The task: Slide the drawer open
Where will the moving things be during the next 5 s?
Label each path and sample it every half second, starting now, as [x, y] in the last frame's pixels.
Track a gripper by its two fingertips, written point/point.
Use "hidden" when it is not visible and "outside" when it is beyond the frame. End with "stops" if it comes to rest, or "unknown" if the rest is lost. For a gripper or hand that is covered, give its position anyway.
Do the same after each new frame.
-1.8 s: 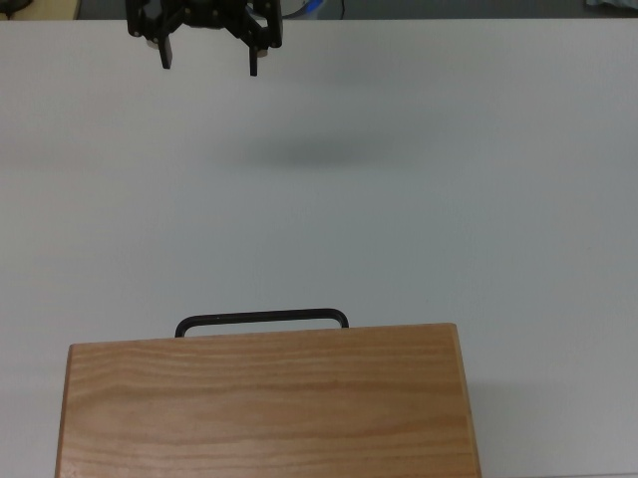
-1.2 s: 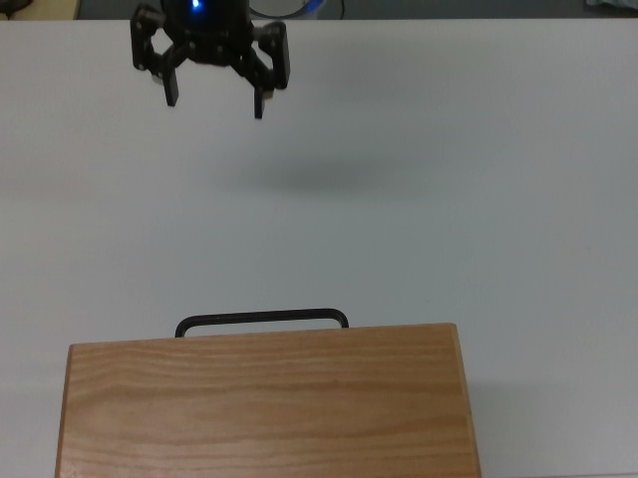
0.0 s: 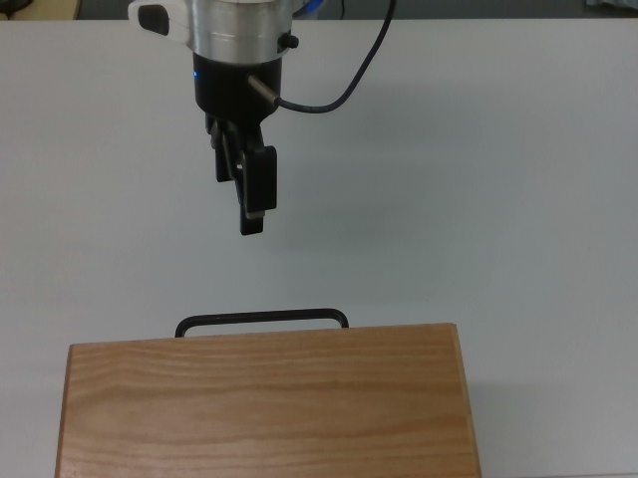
wooden drawer with black handle: [268, 458] [268, 458] [268, 458] [268, 458] [268, 446] [268, 421] [268, 373] [271, 324] [275, 286] [278, 253] [280, 231]
gripper: [227, 183]/[250, 231] [237, 237]/[256, 287] [241, 273]/[253, 317] [247, 291]/[255, 332] [250, 311]/[256, 337] [256, 311]/[257, 315] [256, 257]/[257, 261] [261, 216]/[262, 220] [266, 179]/[267, 183] [269, 152]/[270, 156] [270, 129]/[271, 132]

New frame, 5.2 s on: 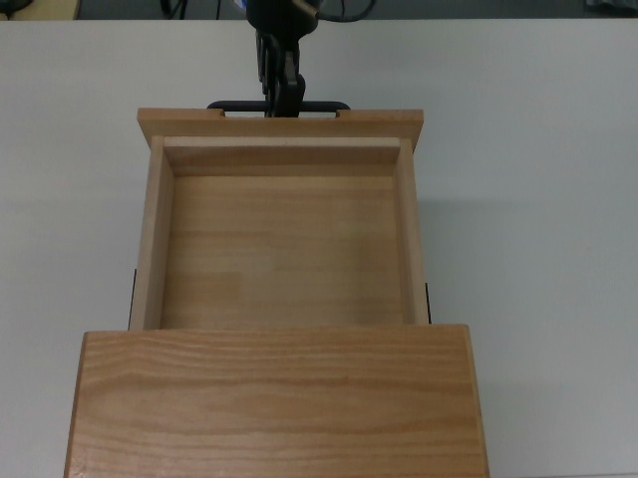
gripper: [274, 127]/[275, 130] [270, 104]/[280, 127] [249, 71]/[269, 109] [247, 28]/[302, 61] [252, 30]/[325, 38] [238, 22]/[312, 21] [230, 26]/[304, 25] [227, 25]/[303, 24] [215, 15]/[292, 14] [205, 10]/[283, 10] [204, 8]/[283, 8]

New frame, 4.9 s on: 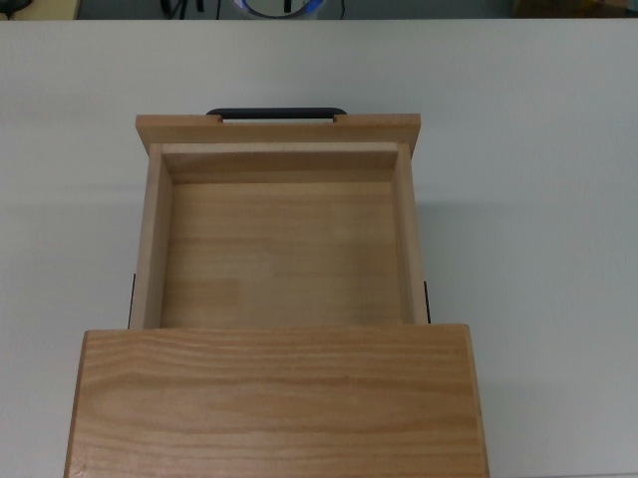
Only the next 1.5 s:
gripper: [204, 8]/[283, 9] [205, 9]/[284, 9] [220, 10]/[298, 9] [222, 15]/[300, 13]

